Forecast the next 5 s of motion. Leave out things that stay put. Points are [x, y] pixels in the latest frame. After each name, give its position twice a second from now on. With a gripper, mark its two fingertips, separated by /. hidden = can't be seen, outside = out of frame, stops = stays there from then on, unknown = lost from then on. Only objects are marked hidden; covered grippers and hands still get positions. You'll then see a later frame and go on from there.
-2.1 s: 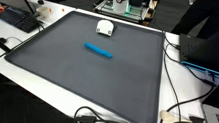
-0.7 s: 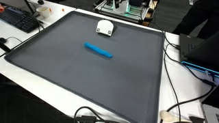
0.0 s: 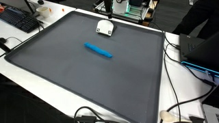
gripper: [111, 14]/[110, 19] [111, 18]/[107, 24] [110, 20]/[106, 26] [110, 21]/[106, 27] [109, 23]/[105, 28] [108, 25]/[105, 30] [107, 27]/[105, 31] [106, 29]/[105, 30] [106, 30]/[105, 30] [105, 28]/[105, 28] [106, 24]/[107, 24]

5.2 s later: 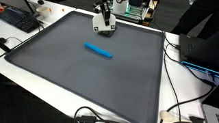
white dough scraper: [104, 23] [105, 31] [107, 40] [107, 46] [103, 50] [103, 51] [103, 52] [103, 52] [104, 50] [106, 47] [103, 45]
gripper: [107, 25]/[107, 25] [110, 34]/[110, 35] [109, 39]/[109, 39] [108, 44]/[109, 44] [105, 47]/[106, 47] [105, 48]/[106, 49] [105, 49]/[106, 50] [105, 49]/[106, 50] [106, 48]/[107, 48] [108, 45]/[108, 45] [107, 41]/[108, 42]

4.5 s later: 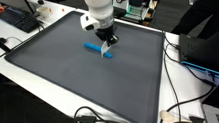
white dough scraper: [106, 47] [103, 45] [100, 42] [98, 41] [98, 43] [99, 44] [99, 46] [99, 47] [99, 47] [99, 47] [101, 45]
gripper: [108, 45]/[108, 46] [107, 42]/[108, 42] [103, 39]/[103, 39] [101, 39]/[101, 39] [101, 41]/[101, 41] [101, 42]/[102, 42] [101, 44]/[102, 44] [101, 45]/[102, 45] [101, 45]/[102, 45] [101, 45]/[102, 45] [102, 43]/[103, 43]

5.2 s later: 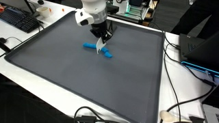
white dough scraper: [101, 44] [102, 42] [99, 38] [97, 39] [96, 40] [94, 42] [94, 43] [94, 45] [94, 45] [94, 44] [94, 42]
gripper: [103, 43]/[104, 43] [104, 41]/[104, 41] [101, 37]/[102, 37] [98, 37]/[99, 37] [98, 39]/[98, 39] [96, 41]/[97, 41] [96, 42]/[96, 43] [96, 44]/[96, 44] [96, 43]/[96, 43] [96, 42]/[96, 42] [96, 40]/[97, 40]

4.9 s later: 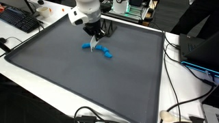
white dough scraper: [94, 42] [93, 41] [91, 40] [89, 39] [89, 42] [88, 44] [88, 45] [87, 45] [86, 42] [85, 40] [85, 35]
gripper: [96, 40]/[97, 40] [95, 37]/[95, 37] [92, 36]/[93, 37] [89, 38]/[90, 38] [89, 40]/[89, 40] [88, 42]/[88, 42] [87, 42]/[88, 42] [87, 42]/[87, 42] [86, 41]/[87, 41] [87, 39]/[87, 39] [87, 34]/[87, 34]

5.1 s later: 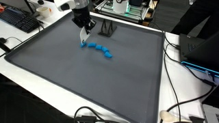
white dough scraper: [85, 34] [91, 25] [98, 18] [102, 20] [104, 22] [104, 24] [104, 25] [104, 27] stops
gripper: [87, 33]/[87, 33] [92, 23]/[92, 23] [101, 19]/[101, 19] [105, 21]/[105, 22] [106, 23]/[106, 24] [107, 25]/[106, 25] [106, 27]/[106, 27] [106, 29]/[106, 30] [106, 30]/[105, 30] [107, 29]/[105, 31] [108, 24]/[105, 30]

